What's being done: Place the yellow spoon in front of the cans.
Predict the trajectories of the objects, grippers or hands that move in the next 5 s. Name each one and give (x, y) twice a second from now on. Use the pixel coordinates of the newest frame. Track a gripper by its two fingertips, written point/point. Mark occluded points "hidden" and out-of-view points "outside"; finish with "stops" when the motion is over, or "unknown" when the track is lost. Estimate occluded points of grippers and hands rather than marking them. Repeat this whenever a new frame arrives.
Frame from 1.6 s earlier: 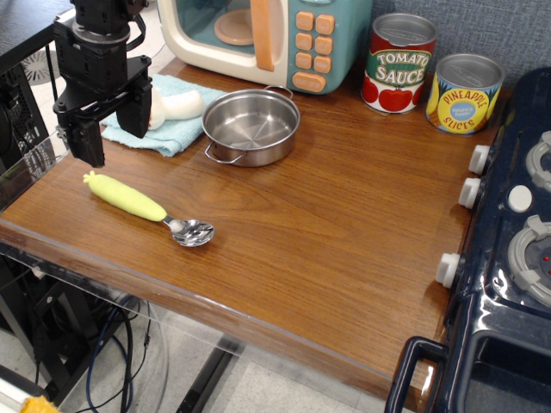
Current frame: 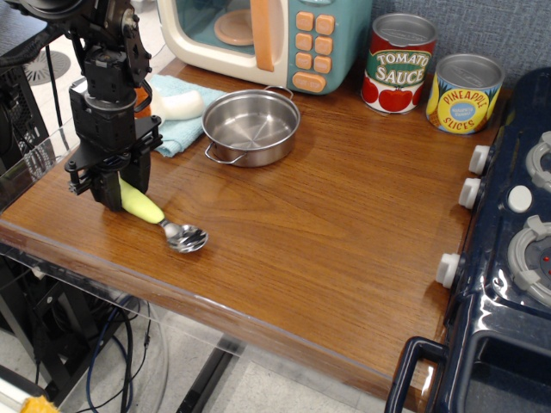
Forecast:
spoon with yellow handle: (147, 208) (143, 212) (153, 197) (202, 153) (294, 125) (341, 124) (356, 148) (369, 168) stops
black robot gripper: (113, 209)/(139, 192) (105, 213)/(130, 196) (111, 193)/(138, 175) (162, 138)/(190, 122) (269, 102)/(303, 93) (322, 102)/(356, 101) (340, 130)/(373, 130) (351, 153)/(388, 154) (337, 149)/(393, 150) (322, 131)/(384, 130) (313, 107)/(377, 102)

